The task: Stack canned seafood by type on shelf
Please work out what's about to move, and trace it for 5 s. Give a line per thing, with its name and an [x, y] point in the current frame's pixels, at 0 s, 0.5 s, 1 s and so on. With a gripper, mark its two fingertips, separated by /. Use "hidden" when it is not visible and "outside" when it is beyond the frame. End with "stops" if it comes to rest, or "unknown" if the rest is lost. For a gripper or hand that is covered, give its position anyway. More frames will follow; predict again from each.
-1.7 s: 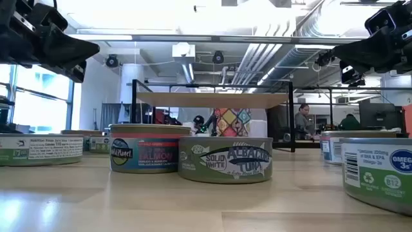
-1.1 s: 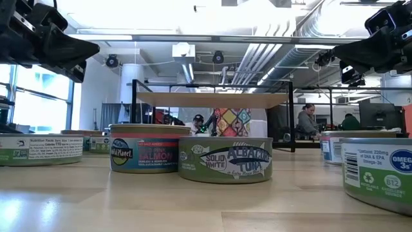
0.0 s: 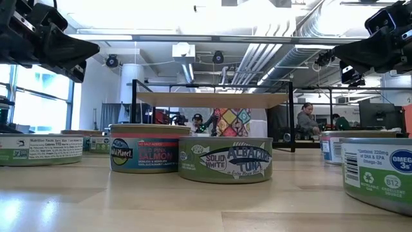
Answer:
pink and blue salmon can: [359, 148] [359, 148] [359, 148] [359, 148] [359, 148] [359, 148] [354, 148] [324, 147] [303, 141] [296, 141] [291, 146]
robot's right gripper: [334, 53]/[334, 53] [336, 3]/[336, 3] [311, 33]/[311, 33] [307, 31]/[307, 31] [307, 21]/[306, 24] [352, 71]/[324, 75] [398, 148]/[363, 135] [334, 149]/[332, 148] [317, 129]/[317, 129] [309, 115]/[309, 115] [304, 123]/[301, 121]

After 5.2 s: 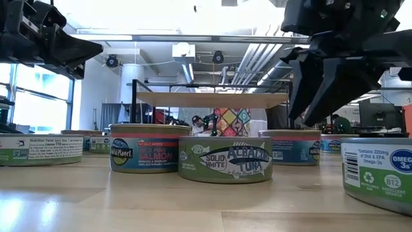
pink and blue salmon can: [290, 148] [286, 148] [279, 147] [277, 141] [271, 144] [267, 146] [267, 146] [260, 146] [243, 146] [231, 146] [221, 145]
robot's left gripper: [102, 50]/[102, 50] [102, 51]/[102, 51] [102, 48]/[102, 48] [102, 49]/[102, 49] [102, 49]/[102, 49] [102, 49]/[102, 49] [101, 58]/[101, 58] [112, 81]/[112, 81] [129, 102]/[129, 102] [157, 126]/[157, 126] [189, 147]/[189, 147]
robot's right gripper: [307, 125]/[292, 118] [308, 154]/[293, 141] [292, 146]/[292, 145] [282, 126]/[282, 126] [269, 102]/[269, 102] [275, 117]/[274, 115] [312, 148]/[296, 134] [276, 155]/[270, 148] [247, 158]/[247, 151] [234, 158]/[237, 153] [217, 153]/[222, 149]

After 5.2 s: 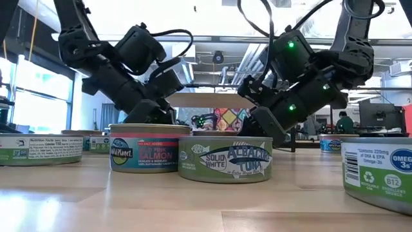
pink and blue salmon can: [217, 145] [216, 145] [220, 138] [218, 145] [214, 145] [211, 145] [222, 111] [233, 81] [248, 84] [251, 85] [252, 86]
robot's left gripper: [193, 149]/[193, 149] [193, 145]/[193, 145] [184, 144]/[184, 144] [186, 143]/[186, 143] [196, 143]/[196, 143] [188, 142]/[188, 142] [160, 130]/[160, 130] [165, 122]/[165, 122] [174, 112]/[174, 112] [174, 112]/[174, 112] [183, 100]/[183, 100]
robot's right gripper: [216, 155]/[221, 151] [220, 156]/[226, 153] [237, 149]/[241, 147] [238, 149]/[240, 141] [211, 144]/[214, 140] [207, 152]/[213, 149] [215, 111]/[223, 113] [229, 85]/[245, 84] [237, 90]/[257, 93] [242, 84]/[264, 88] [246, 89]/[267, 93]

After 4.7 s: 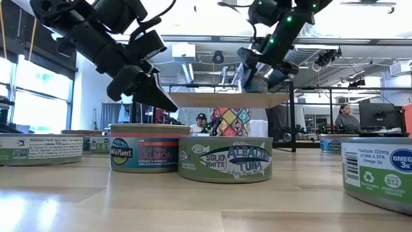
robot's left gripper: [176, 110]/[176, 110] [190, 79]/[190, 79] [223, 72]/[223, 72] [241, 78]/[241, 78] [237, 88]/[237, 88] [238, 64]/[238, 64] [198, 31]/[198, 31] [177, 31]/[177, 31] [173, 36]/[173, 36] [173, 42]/[173, 42] [173, 42]/[173, 42]
robot's right gripper: [243, 87]/[265, 91] [244, 88]/[264, 91] [242, 86]/[260, 90] [241, 86]/[259, 90] [246, 83]/[264, 87] [250, 67]/[266, 71] [236, 82]/[245, 84] [246, 86]/[252, 87] [246, 79]/[252, 80] [255, 88]/[261, 89] [257, 79]/[263, 80]

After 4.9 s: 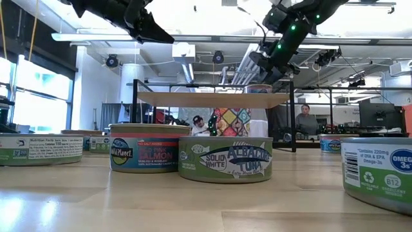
green tuna can: [37, 150] [37, 150] [37, 150] [41, 150] [77, 149] [120, 148] hidden hidden [188, 146] [188, 146] [190, 143]
robot's left gripper: [173, 42]/[173, 42] [174, 47]/[174, 47] [154, 44]/[154, 44] [79, 109]/[79, 109] [126, 127]/[126, 127] [112, 132]/[112, 132] [119, 152]/[119, 152] [185, 105]/[185, 105] [172, 126]/[172, 126] [165, 137]/[165, 137] [181, 153]/[181, 153]
robot's right gripper: [258, 85]/[264, 86] [230, 48]/[232, 53] [237, 26]/[232, 34] [226, 49]/[226, 60] [221, 47]/[221, 56] [225, 81]/[230, 86] [226, 84]/[231, 89] [236, 105]/[237, 106] [221, 129]/[217, 121] [221, 123]/[222, 120] [211, 155]/[210, 149]

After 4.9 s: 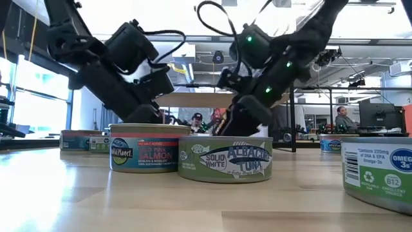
green tuna can: [189, 146] [194, 132] [199, 119] [207, 100] [221, 72] [221, 88] [221, 89] [220, 91] stops
robot's left gripper: [178, 151]/[178, 151] [183, 153]/[183, 153] [158, 143]/[158, 143] [144, 133]/[144, 133] [182, 74]/[182, 74] [212, 65]/[212, 65] [212, 88]/[212, 88] [212, 71]/[212, 71] [213, 82]/[213, 82] [213, 85]/[213, 85] [214, 81]/[214, 81]
robot's right gripper: [215, 150]/[214, 144] [205, 158]/[207, 153] [199, 152]/[205, 151] [210, 87]/[214, 93] [219, 81]/[228, 82] [218, 90]/[228, 94] [220, 89]/[230, 93] [226, 73]/[233, 78] [226, 87]/[231, 90] [228, 89]/[237, 90] [223, 79]/[232, 79]

